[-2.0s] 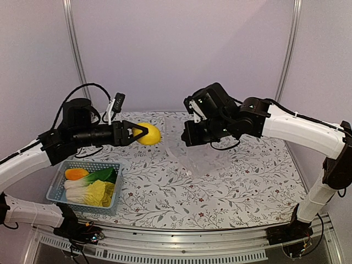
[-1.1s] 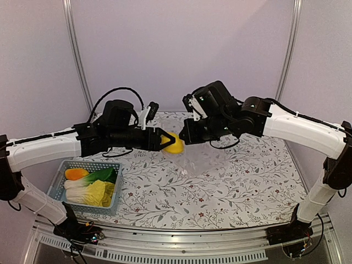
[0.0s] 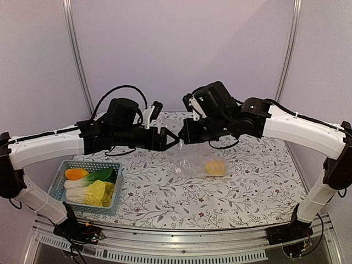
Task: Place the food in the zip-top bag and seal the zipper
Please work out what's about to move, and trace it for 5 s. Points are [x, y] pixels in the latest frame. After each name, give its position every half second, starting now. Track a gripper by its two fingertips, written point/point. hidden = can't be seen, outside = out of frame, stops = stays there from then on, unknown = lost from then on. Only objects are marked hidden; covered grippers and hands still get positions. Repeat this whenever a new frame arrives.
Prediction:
orange-yellow mango: [76, 174] [76, 174] [76, 174] [76, 174] [77, 174] [79, 172] [93, 160] [95, 159] stops
yellow napa cabbage: [91, 194] [91, 194] [91, 194] [91, 194] [91, 194] [91, 193] [89, 188] stops
light blue plastic basket: [86, 186] [86, 186] [86, 186] [86, 186] [86, 186] [86, 186] [91, 179] stops
green bok choy: [95, 178] [95, 178] [95, 178] [95, 178] [95, 178] [95, 177] [100, 173] stops
robot's left gripper: [165, 139]/[179, 141] [133, 126]/[148, 126] [84, 156]/[100, 144] [68, 176]/[78, 159] [63, 179]/[71, 165] [67, 174]/[75, 163] [84, 152]/[91, 144] [81, 145]/[90, 138] [87, 160]/[95, 155] [89, 160]/[98, 154] [90, 159]/[99, 154]
robot's right gripper: [179, 136]/[179, 136] [182, 137]/[182, 137] [182, 136]/[182, 136] [185, 135]/[185, 135] stops

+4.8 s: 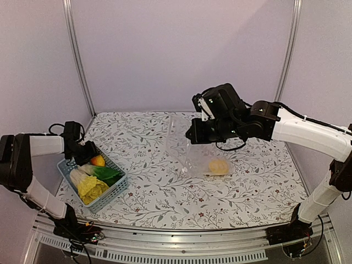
orange-yellow mango: [96, 160] [95, 160] [92, 148] [107, 135] [148, 125] [176, 127] [180, 138] [190, 152] [203, 160] stops
robot's left gripper: [89, 160]/[99, 153] [88, 159]/[97, 154] [79, 151]/[87, 145] [91, 135]/[98, 130] [142, 119]/[148, 116] [171, 123]/[178, 121] [171, 134]/[179, 133] [176, 142]/[188, 141] [175, 141]/[188, 139] [138, 126]/[153, 125] [73, 163]/[92, 152]

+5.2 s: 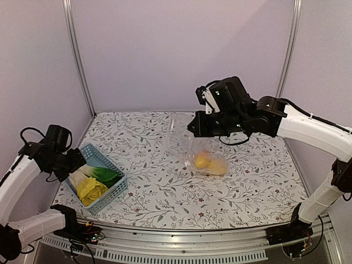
yellow lemon: [216, 167] [215, 167] [214, 168] [213, 168] [212, 168] [210, 168] [208, 169] [206, 170] [208, 170] [211, 166] [213, 165]
orange-yellow mango: [202, 160] [201, 160] [200, 160] [199, 160] [198, 159] [197, 159] [196, 159] [194, 160] [193, 161] [196, 159] [197, 159]
yellow napa cabbage: [88, 188] [89, 185] [91, 182] [92, 178] [89, 172] [86, 164] [99, 141] [126, 143] [143, 157] [146, 168] [150, 168]
clear zip-top bag: [194, 146] [193, 145] [192, 145] [191, 145] [191, 145] [190, 145] [189, 145] [187, 147] [188, 151] [189, 155] [191, 159]
light blue plastic basket: [92, 179] [94, 177] [98, 174] [100, 171] stops
green bok choy: [100, 173] [102, 172] [105, 169] stops
robot's left gripper: [69, 174]/[84, 162] [72, 184]/[84, 174] [75, 182]/[86, 174] [82, 171]/[94, 164] [83, 173]/[95, 167] [76, 158]/[88, 152] [91, 123]/[101, 118] [134, 132]/[138, 128] [152, 146]/[155, 140] [154, 160]/[159, 153] [158, 158]/[164, 151]
robot's right gripper: [189, 127]/[189, 127] [190, 126]/[190, 126] [189, 126]/[189, 126] [189, 125]/[189, 125] [189, 125]/[189, 125] [190, 124]/[190, 124] [189, 126]/[189, 126] [183, 127]/[183, 127] [177, 134]/[177, 134] [172, 141]/[172, 141] [169, 152]/[169, 152]

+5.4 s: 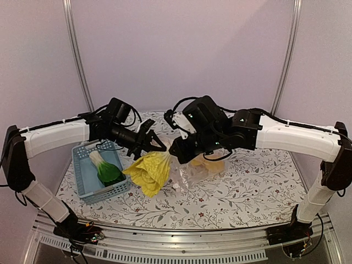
yellow napa cabbage: [153, 168] [152, 190] [152, 194] [152, 194] [152, 194] [152, 194] [152, 191] [153, 180] [154, 175] [152, 185] [152, 186]
clear zip-top bag: [193, 162] [193, 159] [192, 157] [190, 155] [190, 154] [190, 153] [189, 153] [189, 152] [189, 152] [190, 155] [188, 162]
robot's left gripper: [157, 157]/[166, 150] [151, 153]/[164, 146] [124, 165]/[139, 168] [130, 190]/[147, 198] [132, 193]/[147, 202] [138, 188]/[153, 197] [141, 185]/[153, 192] [143, 179]/[151, 183] [148, 166]/[153, 169] [148, 175]/[153, 175] [146, 176]/[151, 174]
robot's right gripper: [170, 153]/[170, 153] [174, 148]/[174, 148] [174, 148]/[174, 148] [174, 146]/[174, 146] [173, 141]/[173, 141] [173, 141]/[173, 141] [173, 140]/[173, 140] [173, 140]/[173, 140] [176, 140]/[176, 140] [174, 145]/[174, 145] [167, 159]/[167, 159]

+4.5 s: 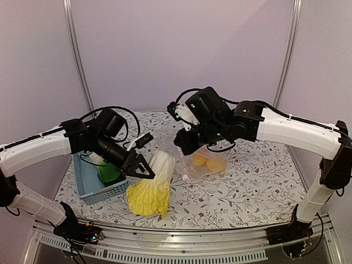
yellow lemon: [216, 164] [214, 165] [212, 166] [211, 167] hidden hidden hidden hidden hidden [211, 177] [209, 178]
orange-yellow mango: [200, 157] [200, 159] [200, 162] [200, 163] hidden hidden hidden hidden hidden [194, 173] [192, 172]
yellow napa cabbage: [152, 185] [152, 186] [151, 187] [152, 188] [153, 192] [156, 194] [159, 195] [159, 192] [154, 181] [150, 170] [154, 169]
clear zip-top bag: [190, 154] [188, 161] [186, 169] [185, 176] [187, 180] [187, 180] [187, 180] [187, 180] [187, 179] [186, 179] [185, 175]
robot's left gripper: [148, 176]/[153, 176] [147, 175]/[152, 173] [147, 178]/[152, 174] [149, 180]/[155, 177] [146, 185]/[158, 183] [140, 192]/[158, 194] [144, 199]/[160, 200] [152, 195]/[157, 195] [151, 180]/[154, 180] [147, 161]/[150, 162] [153, 159]/[155, 160]
robot's right gripper: [175, 143]/[175, 143] [169, 158]/[169, 158] [164, 179]/[164, 179] [159, 178]/[159, 178] [165, 180]/[165, 180] [166, 179]/[166, 179] [166, 179]/[166, 179] [165, 181]/[165, 181] [162, 177]/[162, 177] [156, 167]/[156, 167] [160, 150]/[160, 150]

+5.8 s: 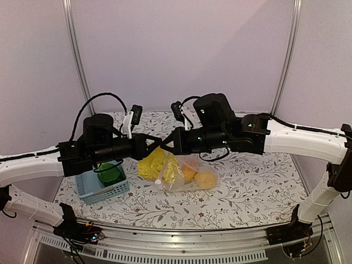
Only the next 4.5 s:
yellow lemon: [205, 180] [212, 175] [212, 174] [212, 174] [212, 174] [212, 174] [212, 174] [212, 174] [212, 174] [161, 162]
orange-yellow mango: [189, 170] [197, 164] [198, 163] [198, 163] [199, 162] [199, 162] [199, 162] [200, 161] [201, 161] hidden
yellow napa cabbage: [160, 167] [170, 155] [173, 153] [176, 153] [179, 154] [181, 155] [181, 155] [180, 155] [182, 155] [169, 131]
clear zip-top bag: [184, 169] [192, 161] [192, 158] [191, 157] [191, 157] [191, 157] [191, 157] [191, 157] [192, 156] [173, 124]
robot's left gripper: [159, 141]/[161, 141] [139, 135]/[150, 133] [138, 167]/[146, 163] [146, 166]/[152, 162] [150, 164]/[155, 160] [153, 158]/[158, 155] [154, 157]/[158, 153] [156, 157]/[158, 155] [160, 150]/[160, 150] [165, 95]/[165, 95]
robot's right gripper: [162, 145]/[162, 145] [175, 136]/[175, 136] [179, 131]/[179, 131] [179, 131]/[179, 131] [179, 131]/[179, 131] [179, 131]/[179, 131] [179, 132]/[179, 132] [179, 132]/[179, 132] [180, 132]/[180, 132] [199, 105]/[199, 105]

